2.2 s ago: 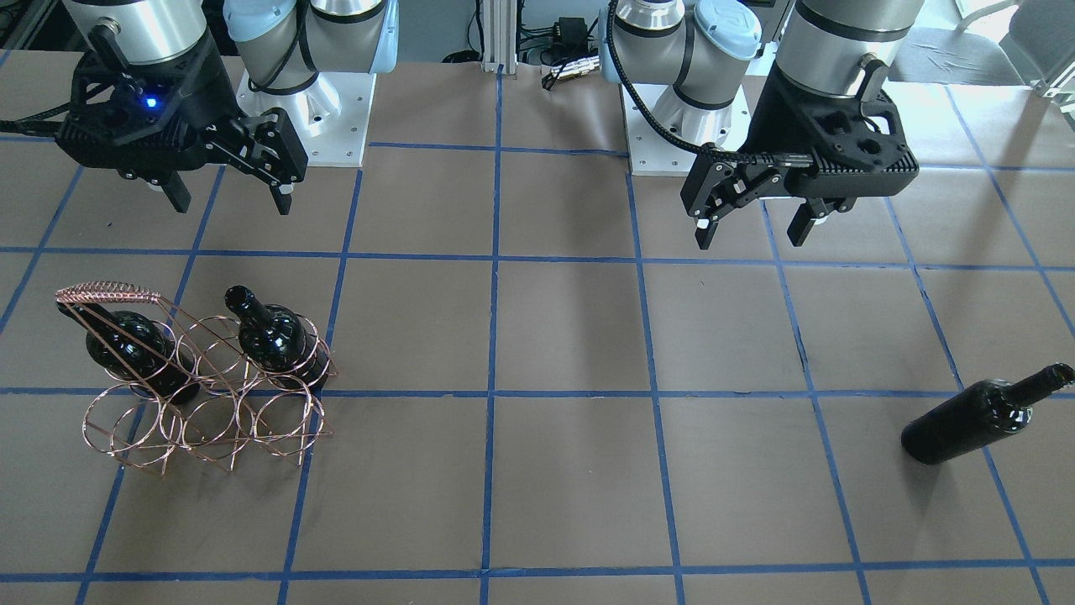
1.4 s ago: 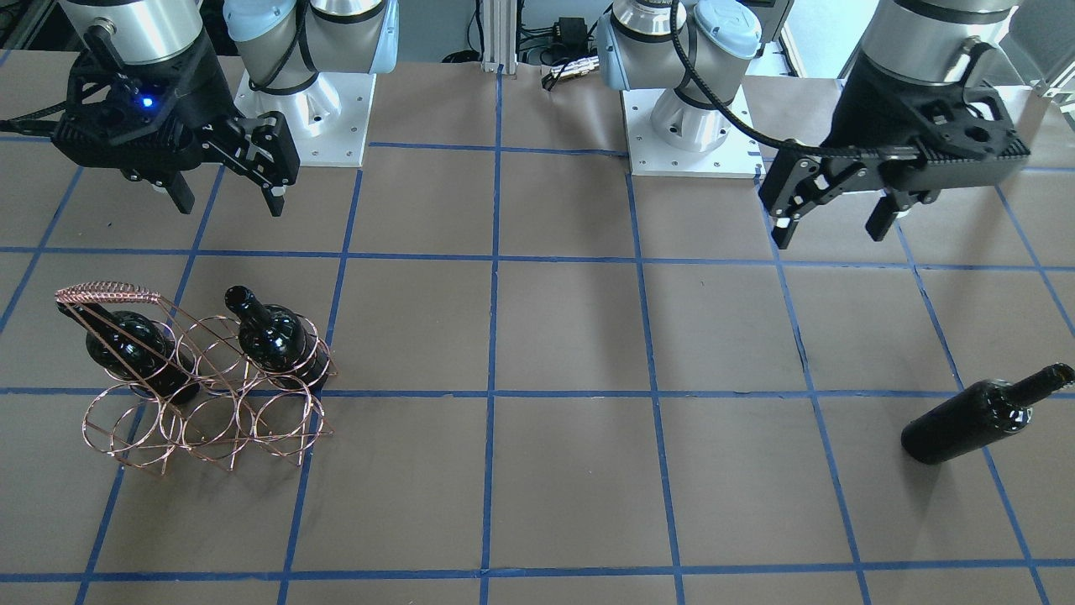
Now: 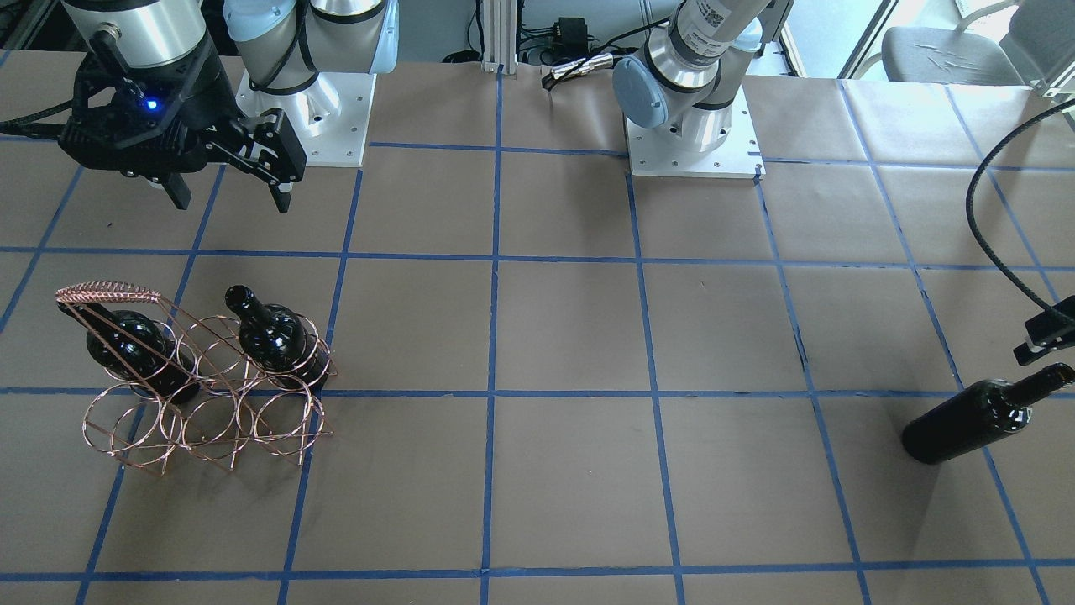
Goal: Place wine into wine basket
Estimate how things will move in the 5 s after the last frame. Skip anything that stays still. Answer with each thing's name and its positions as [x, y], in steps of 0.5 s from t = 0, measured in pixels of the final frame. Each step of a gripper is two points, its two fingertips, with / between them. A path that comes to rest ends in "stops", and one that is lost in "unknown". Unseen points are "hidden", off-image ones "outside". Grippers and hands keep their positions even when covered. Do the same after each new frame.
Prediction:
dark wine bottle: [978, 417] [978, 417] [980, 417] [986, 418] [984, 415] [932, 392] [828, 343] [694, 289] [632, 263] [629, 259] [626, 254]
robot's left gripper: outside/[1021, 358] [1058, 397]/[990, 387] [1061, 390]/[995, 382] [1052, 395]/[1021, 392] [1060, 393]/[1033, 389] [1010, 369]/[983, 365] [885, 309]/[860, 309] [734, 248]/[710, 252] [632, 207]/[609, 211] [645, 210]/[622, 214] [655, 215]/[633, 220]

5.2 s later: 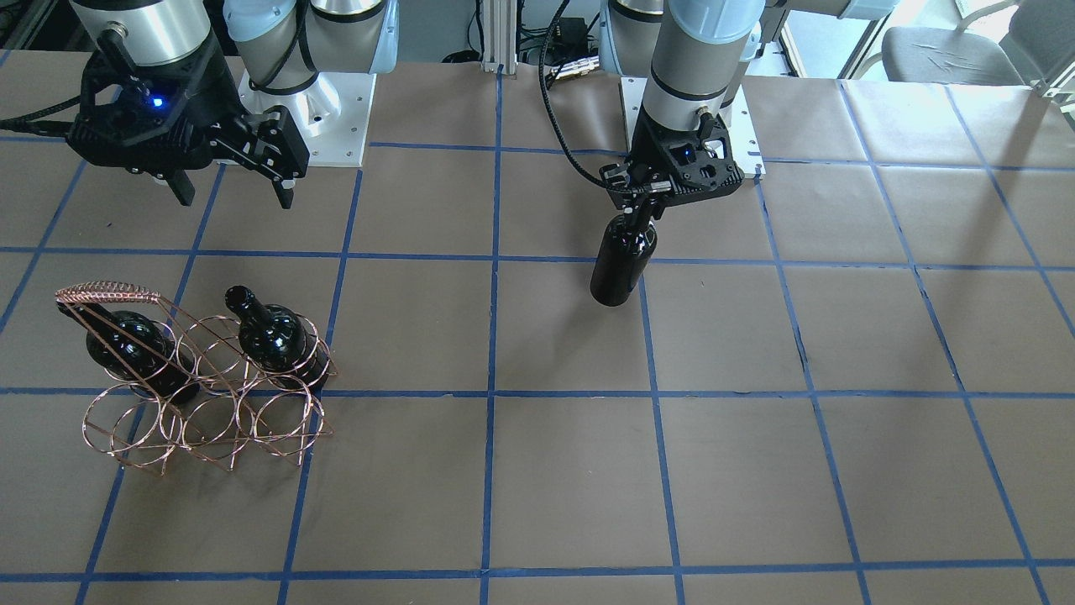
robot's left gripper: [652, 215]/[630, 220] [644, 217]/[623, 222] [640, 216]/[617, 221] [685, 197]/[618, 210] [799, 159]/[725, 173] [858, 148]/[784, 162] [951, 119]/[878, 138] [960, 114]/[887, 134] stops
robot's right gripper: [287, 205]/[195, 202] [288, 204]/[197, 201] [288, 204]/[197, 201] [293, 203]/[202, 200] [390, 199]/[304, 194] [523, 196]/[446, 190] [586, 164]/[514, 158] [643, 163]/[572, 158] [661, 183]/[593, 178] [645, 203]/[585, 196] [637, 210]/[590, 205]

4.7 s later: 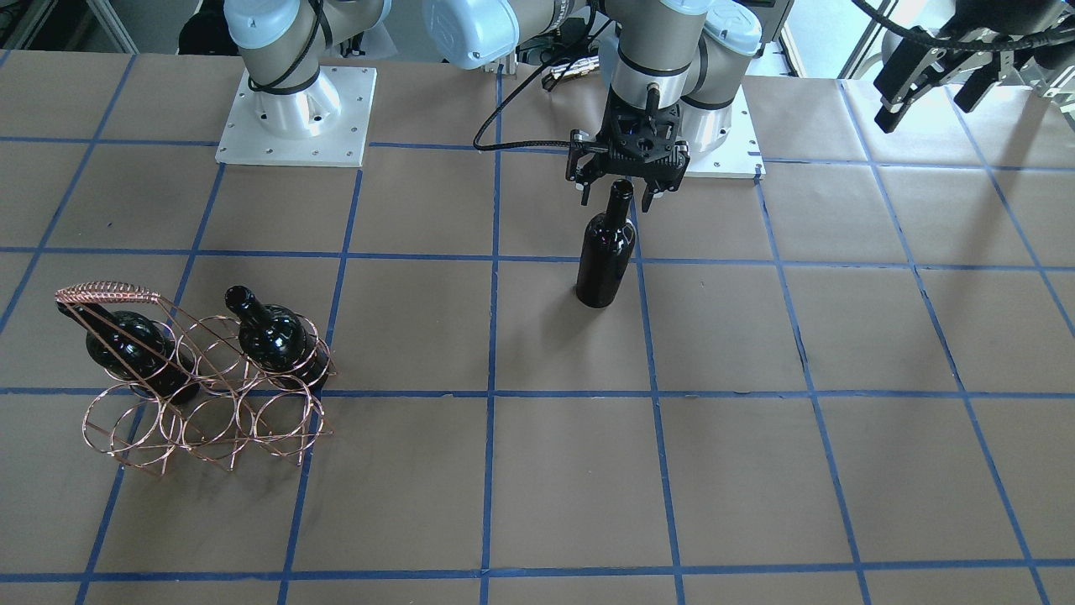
dark wine bottle: [606, 250] [605, 250] [596, 249] [493, 228] [389, 207] [304, 213] [230, 237] [165, 260] [170, 274] [175, 287] [180, 300]
robot's left gripper: [958, 108]/[885, 128] [956, 106]/[883, 126] [953, 106]/[880, 125] [933, 110]/[860, 128] [846, 127]/[771, 142] [785, 157]/[709, 167] [796, 198]/[715, 207] [779, 217]/[697, 222] [769, 211]/[684, 215] stops
robot's right gripper: [643, 207]/[586, 201] [634, 211]/[592, 208] [624, 212]/[602, 210] [593, 188]/[568, 188] [442, 160]/[412, 160] [270, 144]/[237, 146] [171, 169]/[135, 174] [155, 216]/[120, 223] [163, 247]/[129, 255] stops

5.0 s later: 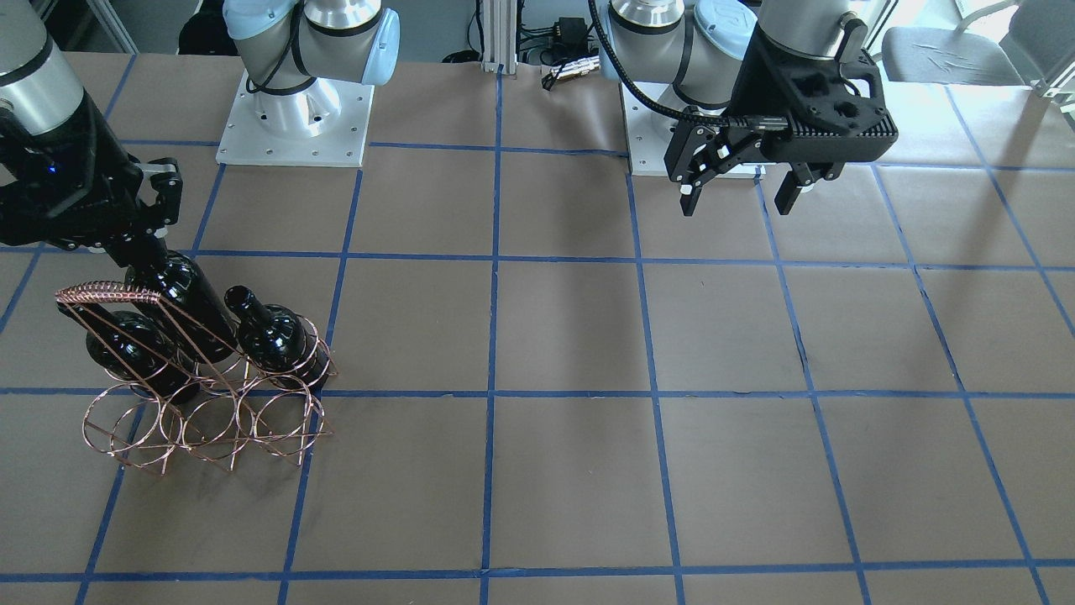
dark wine bottle: [180, 299] [183, 309] [186, 319] [189, 327] stops
robot's left gripper: [776, 208]/[690, 210] [778, 204]/[692, 206] [778, 202]/[692, 204] [777, 202]/[691, 204] [777, 201]/[691, 203] [800, 203]/[714, 207] [812, 208]/[726, 214] stops
robot's right gripper: [161, 251]/[127, 260] [164, 257]/[131, 265] [171, 274]/[139, 283] [174, 293]/[143, 302] [186, 298]/[156, 307] [193, 303]/[164, 312] [195, 304]/[164, 313] [197, 301]/[150, 312] [209, 236]/[122, 247] [284, 173]/[195, 176] [291, 178]/[200, 180]

